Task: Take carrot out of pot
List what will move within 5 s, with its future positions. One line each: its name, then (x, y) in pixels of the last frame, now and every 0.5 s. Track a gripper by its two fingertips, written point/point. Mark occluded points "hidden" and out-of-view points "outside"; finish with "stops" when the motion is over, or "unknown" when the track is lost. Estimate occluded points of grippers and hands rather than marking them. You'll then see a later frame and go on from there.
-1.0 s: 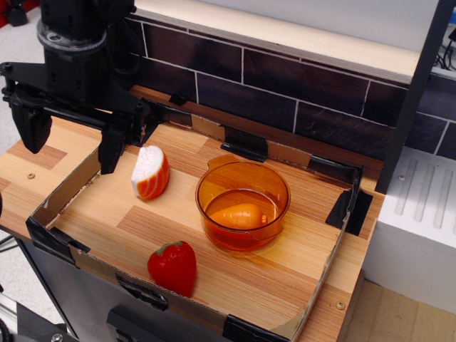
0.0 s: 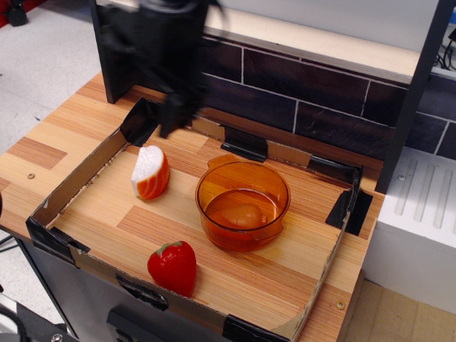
orange toy carrot: (239, 217) (239, 217) (239, 217) (239, 217) (240, 219) (240, 217) (239, 210) (236, 194) (213, 135) (126, 160) (95, 185)
black robot gripper: (118, 98)/(167, 137) (201, 114)/(219, 161) (240, 135)/(237, 187) (254, 171)/(254, 219) (247, 184)/(247, 230) (243, 194)/(244, 235) (242, 200)/(244, 231) (241, 185)/(245, 214) (220, 129)/(226, 153) (134, 154)/(134, 180) (100, 182)/(97, 209)

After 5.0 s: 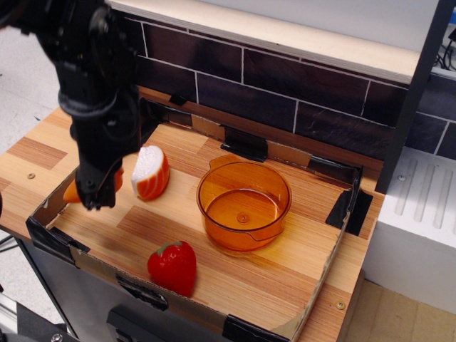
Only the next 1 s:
orange toy carrot: (95, 185) (91, 205) (110, 214)
black robot gripper: (100, 182)/(97, 209) (97, 201)/(90, 231) (103, 197)/(88, 244)

